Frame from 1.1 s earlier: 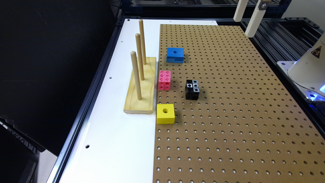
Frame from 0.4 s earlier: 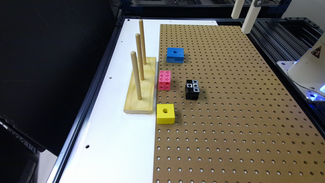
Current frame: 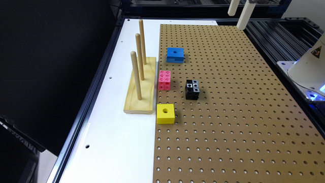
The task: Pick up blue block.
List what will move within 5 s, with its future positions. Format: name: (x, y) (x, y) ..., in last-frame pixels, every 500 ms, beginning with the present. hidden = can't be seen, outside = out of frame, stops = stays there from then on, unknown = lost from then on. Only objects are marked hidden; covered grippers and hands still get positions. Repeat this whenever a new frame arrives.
gripper: (235, 21) (224, 19) (213, 16) (208, 11) (203, 10) (202, 9) (200, 8) (192, 25) (190, 33) (189, 40) (187, 40)

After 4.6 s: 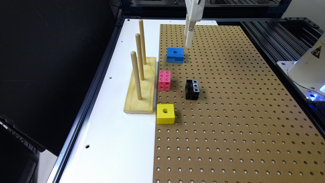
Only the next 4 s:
blue square block: (175, 55) (175, 55) (175, 55) (175, 55) (175, 55) (176, 56) (176, 53) (176, 45) (177, 40)
gripper: (188, 40) (186, 39) (181, 43) (178, 50) (177, 58) (177, 58) (177, 56) (177, 47) (178, 37)

